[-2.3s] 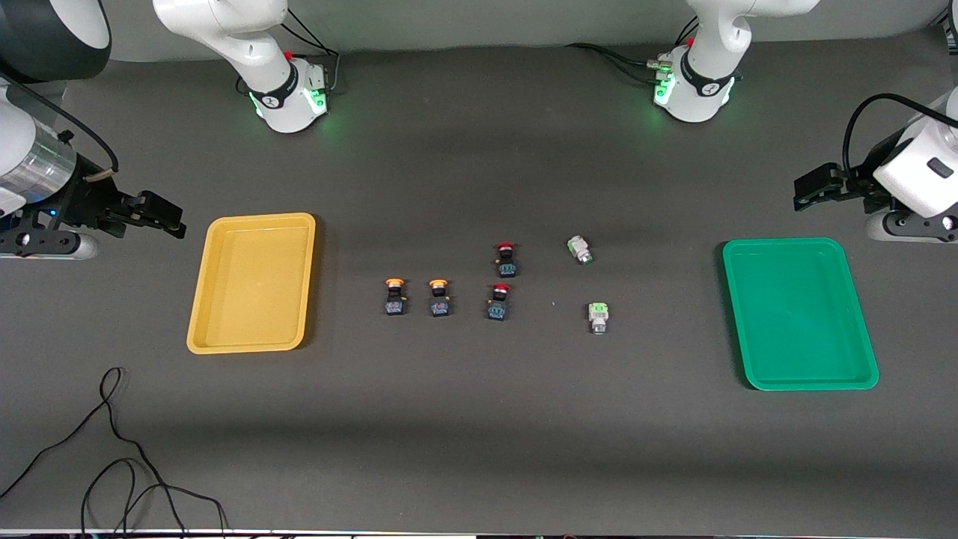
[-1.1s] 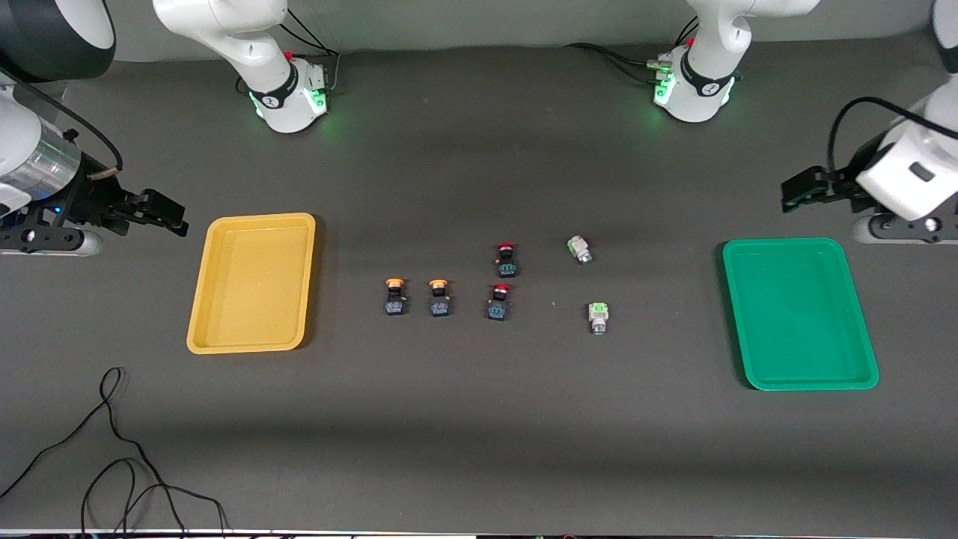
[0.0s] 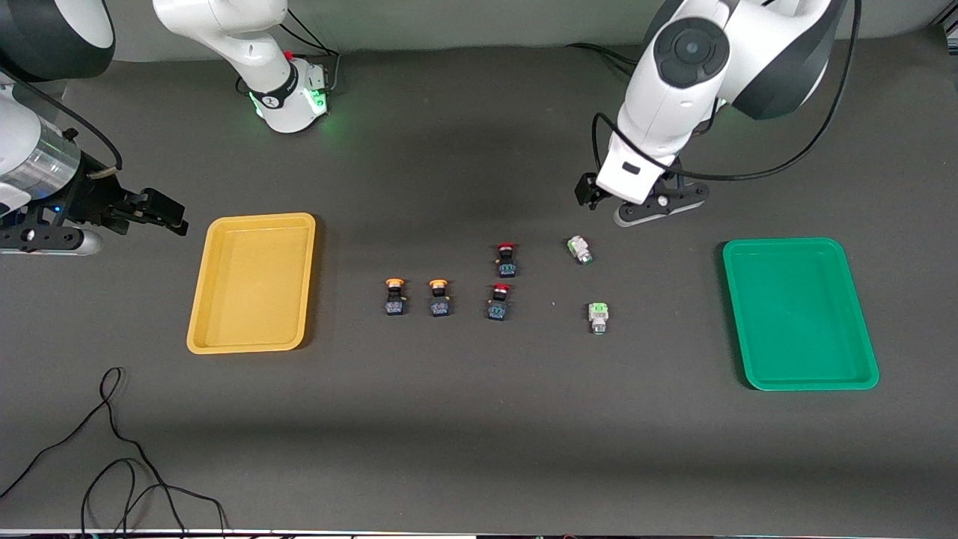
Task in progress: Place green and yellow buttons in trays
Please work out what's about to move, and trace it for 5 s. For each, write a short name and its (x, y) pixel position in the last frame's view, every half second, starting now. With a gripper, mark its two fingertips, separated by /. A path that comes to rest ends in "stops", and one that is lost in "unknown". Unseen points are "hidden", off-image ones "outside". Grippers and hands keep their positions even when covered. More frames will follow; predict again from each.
yellow-capped black button: (395, 296) (395, 296) (395, 296) (395, 296) (395, 296) (395, 296) (390, 291) (295, 275) (239, 268) (236, 281) (235, 283)
green and white button: (579, 249) hidden hidden hidden hidden (674, 252) (825, 262) (787, 290) (762, 307) stops
robot's left gripper: (593, 206)/(641, 191) (577, 232)/(618, 219) (563, 257)/(599, 244) (562, 256)/(589, 246) (572, 253)/(585, 248) (666, 256)/(682, 251) (816, 265)/(833, 263) (761, 304)/(775, 303) (766, 309)/(801, 306) (794, 302)/(845, 301) (633, 285)/(682, 285)
robot's right gripper: (129, 230)/(183, 231) (151, 225)/(202, 225) (252, 220)/(302, 222) (328, 267)/(371, 270) (359, 291)/(398, 294) (375, 305)/(409, 307) (377, 301)/(394, 303) (287, 280)/(305, 282) (232, 278)/(250, 277) (236, 290)/(253, 288) (225, 292)/(244, 290)

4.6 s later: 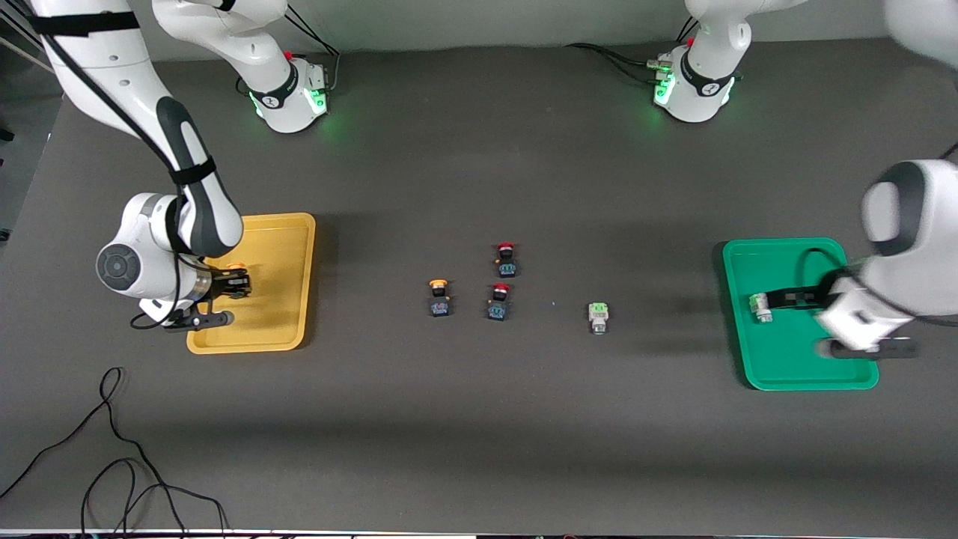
yellow-capped black button: (440, 296) (440, 296) (440, 296) (440, 296) (440, 296) (438, 296) (417, 291) (396, 286) (329, 287) (261, 289) (270, 289)
green and white button: (599, 317) (599, 317) (599, 317) hidden hidden (641, 303) (730, 307) (819, 311) stops
robot's left gripper: (769, 303)/(820, 302) (621, 282)/(670, 282) (585, 305)/(627, 303) (580, 313)/(617, 310) (590, 315)/(607, 312) (649, 299)/(670, 295) (851, 278)/(872, 276) (817, 307)/(835, 305) (823, 303)/(861, 301) (914, 258)/outside (852, 214)/(917, 211)
robot's right gripper: (231, 291)/(247, 289) (225, 292)/(247, 289) (209, 281)/(247, 277) (303, 274)/(344, 278) (387, 286)/(426, 295) (416, 301)/(453, 308) (433, 306)/(451, 309) (393, 296)/(411, 301) (279, 284)/(300, 287) (240, 294)/(259, 294) (262, 293)/(279, 292)

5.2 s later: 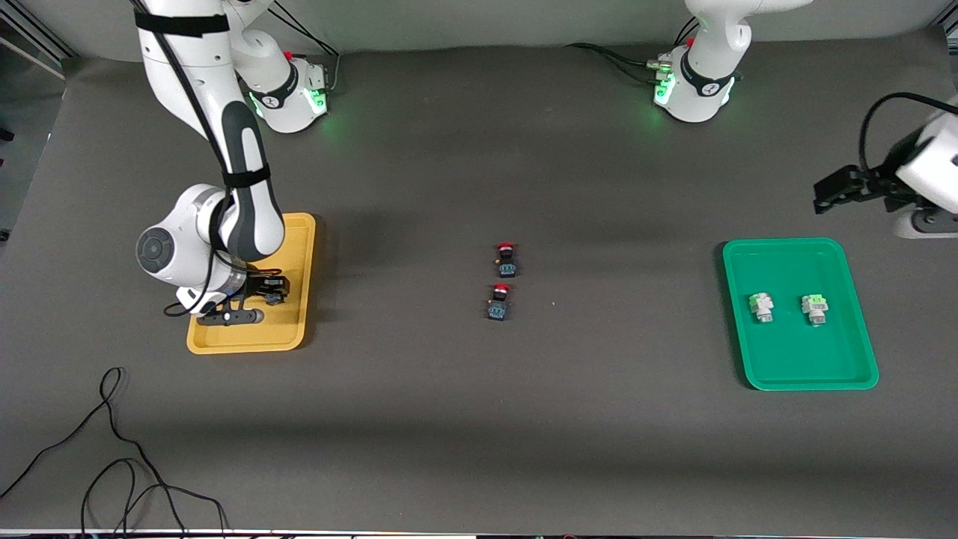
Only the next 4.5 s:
robot's left gripper: (822, 208)/(887, 206) (813, 198)/(879, 196) (809, 197)/(875, 197) (808, 197)/(873, 196) stops
robot's right gripper: (268, 294)/(284, 293) (263, 292)/(291, 290) (198, 271)/(235, 266) (115, 228)/(164, 223) (112, 225)/(166, 223) (110, 222)/(165, 221) (115, 229)/(170, 228) (95, 236)/(152, 233) (86, 228)/(143, 225) (95, 218)/(151, 214)

